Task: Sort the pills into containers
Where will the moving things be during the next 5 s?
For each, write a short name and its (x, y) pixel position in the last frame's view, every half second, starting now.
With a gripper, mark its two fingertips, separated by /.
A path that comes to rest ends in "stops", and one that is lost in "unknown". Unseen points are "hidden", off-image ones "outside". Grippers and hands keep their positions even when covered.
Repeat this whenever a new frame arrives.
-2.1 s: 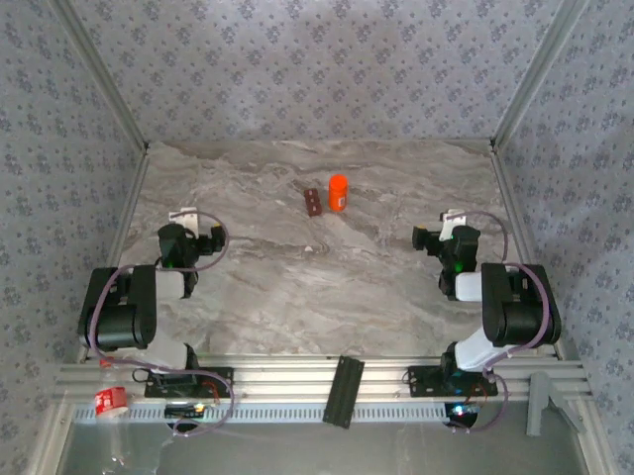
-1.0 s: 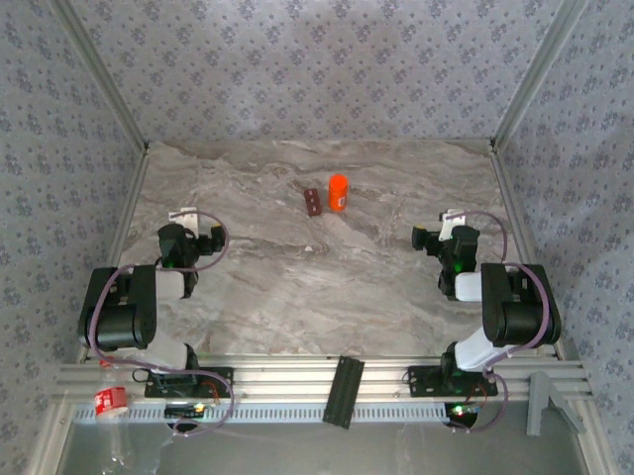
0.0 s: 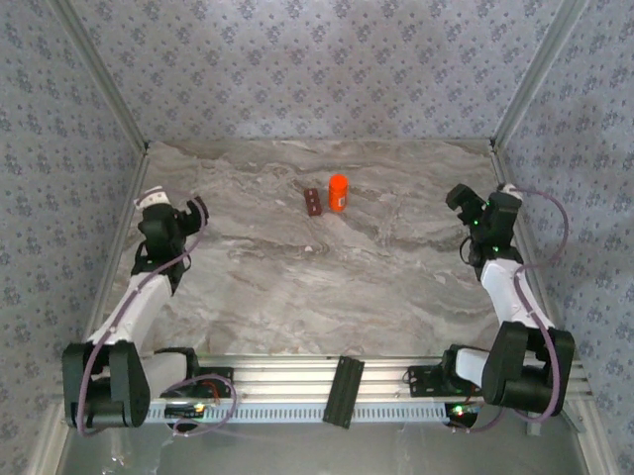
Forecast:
brown pill organizer: (313, 202) (313, 202) (313, 202) (313, 202) (313, 202) (310, 203) (308, 203) (307, 203) (306, 204) (307, 204) (302, 216)
robot's left gripper: (160, 216)/(193, 201) (180, 225)/(206, 204) (187, 228)/(211, 206) (189, 228)/(213, 205) (190, 227)/(214, 204) (191, 226)/(214, 203) (192, 225)/(215, 203) stops
robot's right gripper: (459, 190)/(484, 212) (336, 184)/(366, 185) (285, 200)/(313, 196) (294, 198)/(320, 194) (296, 204)/(320, 200) (295, 205)/(320, 201) (293, 207)/(317, 202) (297, 205)/(317, 201) (298, 207)/(316, 204) (300, 207)/(312, 204) (295, 219)/(307, 216)

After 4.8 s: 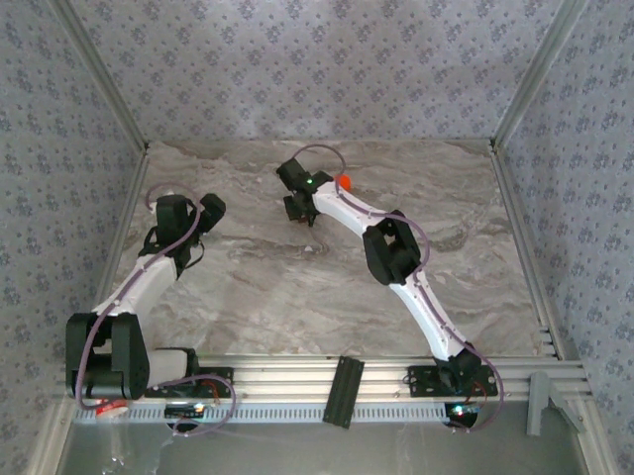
brown pill organizer: (302, 209) (301, 228) (313, 242) (311, 244) (303, 274) (302, 287) (302, 288) (303, 289) (303, 289) (302, 289) (288, 294)
robot's left gripper: (195, 226)/(216, 203) (195, 229)/(215, 204) (212, 238)/(234, 215) (227, 237)/(248, 215) (225, 237)/(245, 215) stops
robot's right gripper: (296, 212)/(308, 209) (293, 229)/(305, 226) (305, 246)/(317, 242) (308, 254)/(317, 248) (302, 277)/(311, 269) (302, 296)/(311, 287) (301, 298)/(321, 281) (310, 295)/(330, 281) (308, 303)/(328, 287) (306, 305)/(324, 289) (283, 318)/(300, 303)

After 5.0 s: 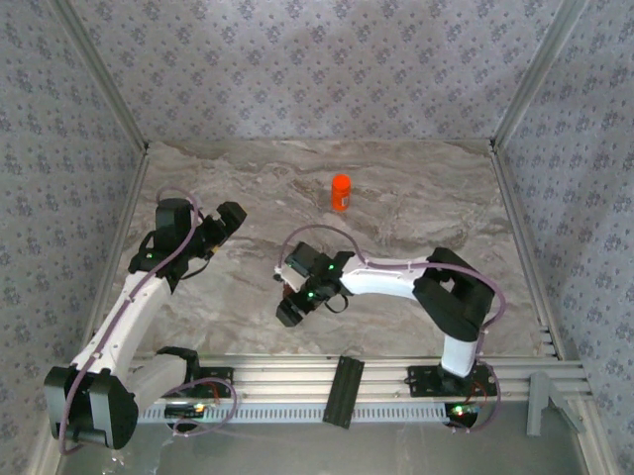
brown pill organizer: (288, 294) (274, 289) (274, 289) (274, 289) (272, 296) (269, 302) stops
robot's right gripper: (284, 318)/(300, 303) (260, 299)/(277, 284) (259, 266)/(277, 255) (259, 276)/(275, 265) (267, 290)/(282, 279) (277, 306)/(294, 287) (279, 311)/(289, 283) (276, 313)/(284, 286) (275, 305)/(281, 288) (276, 305)/(282, 292) (275, 314)/(284, 292)

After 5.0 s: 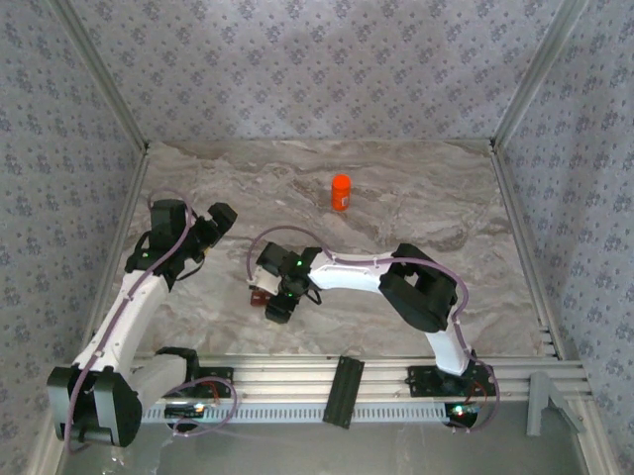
brown pill organizer: (266, 299) (266, 299) (270, 295) (289, 284) (311, 264) (312, 254) (309, 249) (310, 247) (311, 246) (308, 251) (310, 264)
robot's left gripper: (211, 240)/(231, 214) (211, 240)/(231, 215) (212, 239)/(232, 214) (217, 239)/(236, 214) (242, 244)/(255, 219) (282, 246)/(290, 226) (294, 244)/(301, 225) (298, 241)/(305, 222) (301, 238)/(308, 219) (299, 225)/(306, 206) (260, 226)/(272, 205)
robot's right gripper: (275, 314)/(284, 292) (273, 310)/(280, 289) (276, 304)/(280, 292) (298, 293)/(305, 284) (316, 281)/(326, 274) (313, 266)/(323, 261) (309, 262)/(319, 258) (309, 260)/(319, 256) (310, 259)/(320, 255) (308, 262)/(318, 258) (315, 280)/(324, 272)

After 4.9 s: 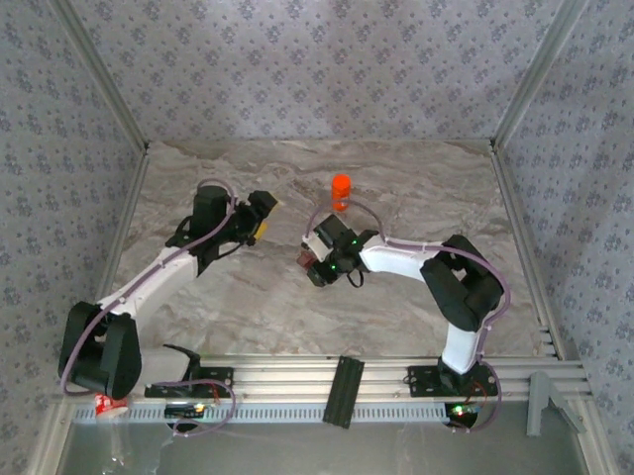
robot's left gripper: (266, 224)/(277, 202) (257, 234)/(270, 212) (256, 234)/(270, 212) (266, 241)/(281, 219) (294, 258)/(311, 236) (300, 267)/(318, 245) (304, 274)/(323, 252) (309, 271)/(327, 249) (306, 256)/(323, 232) (303, 249)/(319, 225) (304, 249)/(321, 225)
robot's right gripper: (314, 277)/(323, 270) (316, 284)/(332, 266) (326, 276)/(344, 260) (335, 261)/(357, 251) (330, 256)/(352, 254) stops

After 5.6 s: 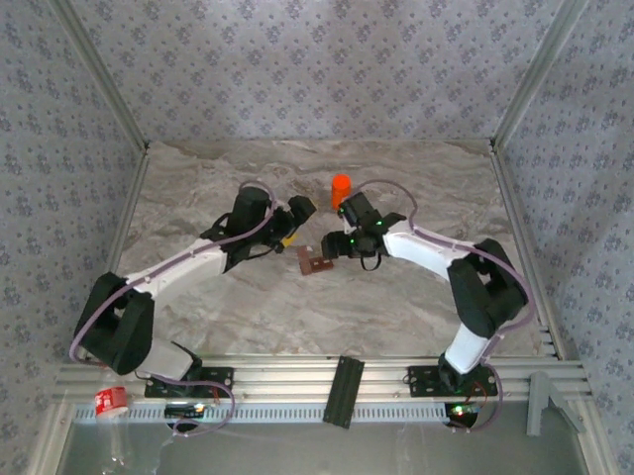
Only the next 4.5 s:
brown pill organizer: (316, 262) (316, 262) (316, 262) (323, 261) (329, 261) stops
robot's left gripper: (296, 234)/(314, 210) (284, 259)/(305, 238) (298, 267)/(321, 249) (307, 262)/(330, 245) (314, 259)/(336, 243) (310, 255)/(333, 239) (281, 227)/(304, 212) (240, 211)/(265, 192) (231, 219)/(255, 197) (239, 219)/(261, 197)
robot's right gripper: (328, 250)/(352, 249) (369, 247)/(394, 251) (386, 252)/(410, 259) (386, 255)/(410, 261) (386, 255)/(410, 262) (393, 244)/(426, 254) (418, 228)/(455, 240) (402, 207)/(438, 215) (351, 171)/(382, 172) (326, 183)/(355, 179)

